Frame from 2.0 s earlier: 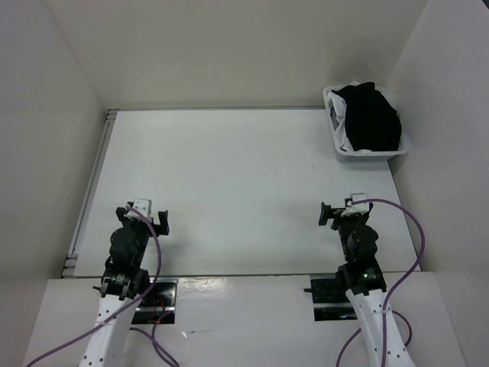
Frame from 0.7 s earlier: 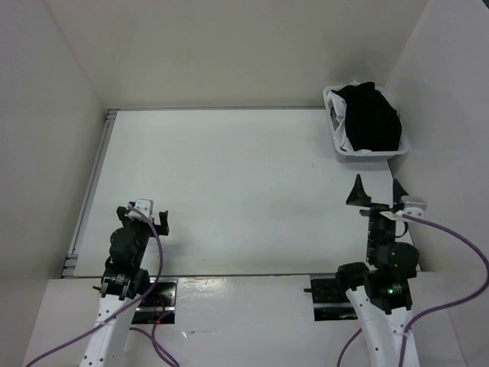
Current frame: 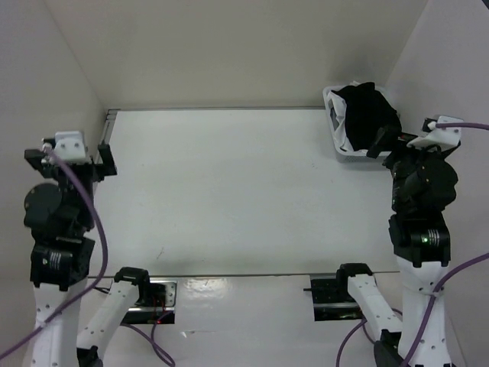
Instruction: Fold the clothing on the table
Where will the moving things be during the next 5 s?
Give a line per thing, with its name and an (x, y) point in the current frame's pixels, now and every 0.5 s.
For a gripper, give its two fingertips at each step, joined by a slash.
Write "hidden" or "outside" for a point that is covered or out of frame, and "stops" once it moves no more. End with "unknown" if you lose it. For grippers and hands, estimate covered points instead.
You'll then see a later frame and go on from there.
robot's left gripper: (62, 140)/(105, 138) (127, 154)/(155, 156) (134, 156)/(161, 159) (134, 157)/(161, 160) (136, 159)/(163, 161) (138, 160)/(164, 163) stops
robot's right gripper: (381, 126)/(419, 135) (355, 131)/(387, 133) (357, 143)/(380, 145) (344, 136)/(366, 135) (347, 142)/(355, 141) (348, 141)/(355, 141) (347, 141)/(358, 140) (350, 138)/(361, 138) (349, 129)/(364, 129) stops

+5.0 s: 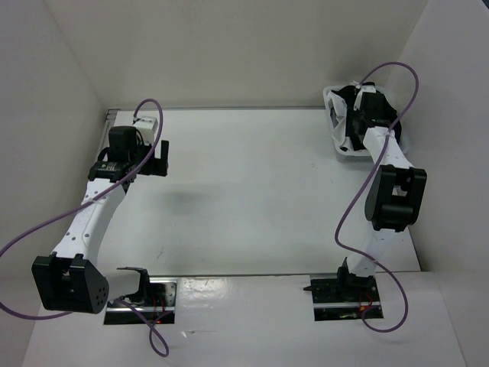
black cloth garment: (370, 119) (370, 119) (366, 118) (356, 116) (271, 180) (245, 200) (245, 200) (239, 192) (226, 173) (225, 167) (258, 198)
robot's left gripper: (141, 161)/(167, 164) (141, 161)/(167, 165) (142, 161)/(167, 165) (142, 163)/(168, 167) (142, 163)/(168, 167) (147, 162)/(172, 168) (121, 167)/(148, 167) (123, 168)/(149, 168) (123, 168)/(149, 168) (125, 168)/(150, 169) (128, 168)/(153, 170)
robot's right gripper: (350, 131)/(361, 130) (349, 138)/(354, 138) (356, 132)/(356, 132) (367, 95)/(367, 95) (300, 116)/(328, 101) (298, 157)/(323, 143) (247, 203)/(260, 180) (244, 222)/(251, 201) (244, 204)/(244, 204) (266, 126)/(266, 126) (280, 189)/(297, 169)

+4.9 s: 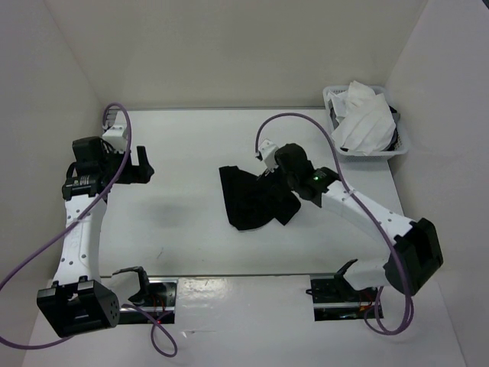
black cloth garment: (258, 198) (258, 199) (258, 199) (258, 199) (258, 199) (258, 199) (258, 199) (259, 196) (265, 189) stops
robot's left gripper: (127, 169)/(152, 170) (128, 168)/(153, 170) (129, 170)/(154, 171) (129, 170)/(154, 171) (129, 170)/(154, 171) (129, 170)/(154, 171) (129, 170)/(154, 171) (129, 170)/(154, 171) (130, 169)/(155, 172) (140, 169)/(163, 173) (191, 168)/(207, 173)
robot's right gripper: (275, 186)/(293, 166) (261, 192)/(276, 170) (245, 212)/(252, 194) (242, 208)/(248, 191) (233, 203)/(239, 187) (233, 207)/(238, 192) (237, 203)/(237, 203) (259, 162)/(259, 162) (289, 146)/(289, 146) (298, 153)/(304, 149) (301, 148)/(313, 141)

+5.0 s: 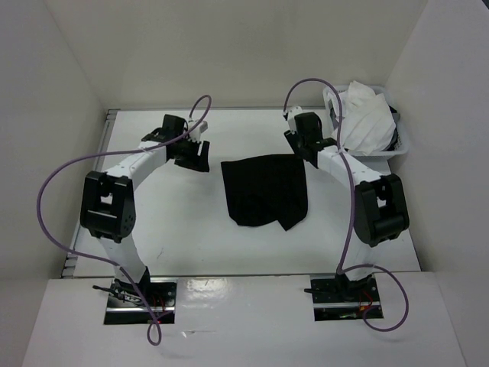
black cloth garment: (266, 190) (266, 190) (266, 190) (266, 190) (266, 190) (266, 190) (270, 189) (272, 188) (267, 185) (256, 192) (244, 206)
robot's left gripper: (195, 166)/(209, 170) (214, 172)/(226, 174) (218, 167)/(226, 167) (223, 166)/(224, 166) (224, 167)/(224, 167) (224, 168)/(224, 168) (224, 168)/(224, 168) (226, 169)/(226, 169) (224, 168)/(224, 168) (204, 117)/(204, 117) (173, 150)/(173, 150)
robot's right gripper: (301, 149)/(313, 142) (299, 153)/(311, 146) (298, 153)/(311, 147) (299, 156)/(311, 150) (295, 162)/(307, 156) (291, 163)/(302, 157) (297, 159)/(309, 154) (298, 154)/(304, 152) (292, 156)/(292, 156) (288, 124)/(288, 124) (299, 150)/(299, 150)

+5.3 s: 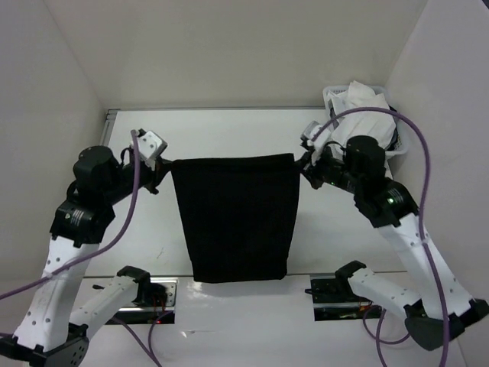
black cloth garment: (237, 215) (233, 212) (236, 201) (242, 188) (242, 188) (242, 188) (242, 188) (242, 192) (242, 196) (238, 206) (238, 208)
robot's left gripper: (175, 162)/(175, 162) (196, 172)/(196, 172) (188, 146)/(190, 147) (176, 144)/(192, 147) (167, 148)/(185, 151) (128, 164)/(152, 164) (125, 173)/(149, 171) (124, 172)/(149, 171) (123, 172)/(148, 171) (124, 172)/(149, 171) (145, 163)/(165, 161)
robot's right gripper: (292, 163)/(292, 163) (274, 179)/(274, 179) (276, 155)/(276, 155) (292, 146)/(305, 140) (274, 153)/(294, 140) (240, 199)/(253, 179) (233, 206)/(247, 189) (231, 212)/(245, 194) (235, 221)/(246, 201) (234, 233)/(242, 212) (256, 166)/(273, 149)

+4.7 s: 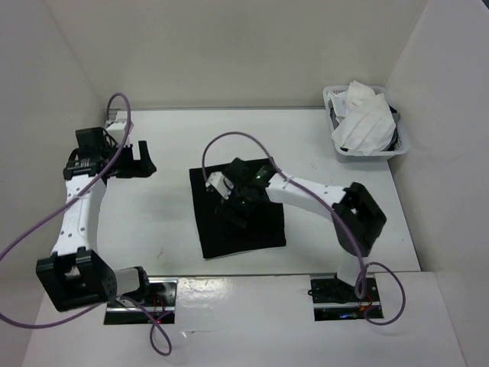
black cloth garment: (238, 208) (238, 208) (238, 208) (238, 208) (238, 208) (238, 208) (239, 209) (238, 207) (238, 205) (237, 184) (241, 174)
robot's left gripper: (131, 168)/(155, 168) (164, 172)/(175, 169) (186, 171)/(195, 170) (188, 169)/(195, 168) (194, 170)/(194, 170) (194, 170)/(194, 170) (197, 171)/(197, 171) (198, 171)/(198, 171) (195, 167)/(195, 167) (198, 134)/(198, 134) (203, 129)/(203, 129)
robot's right gripper: (237, 224)/(246, 202) (270, 162)/(288, 150) (268, 166)/(285, 155) (272, 165)/(289, 153) (273, 163)/(290, 153) (271, 165)/(287, 157) (266, 162)/(279, 156) (267, 163)/(269, 162) (268, 161)/(268, 161) (280, 144)/(280, 144) (281, 131)/(281, 131)

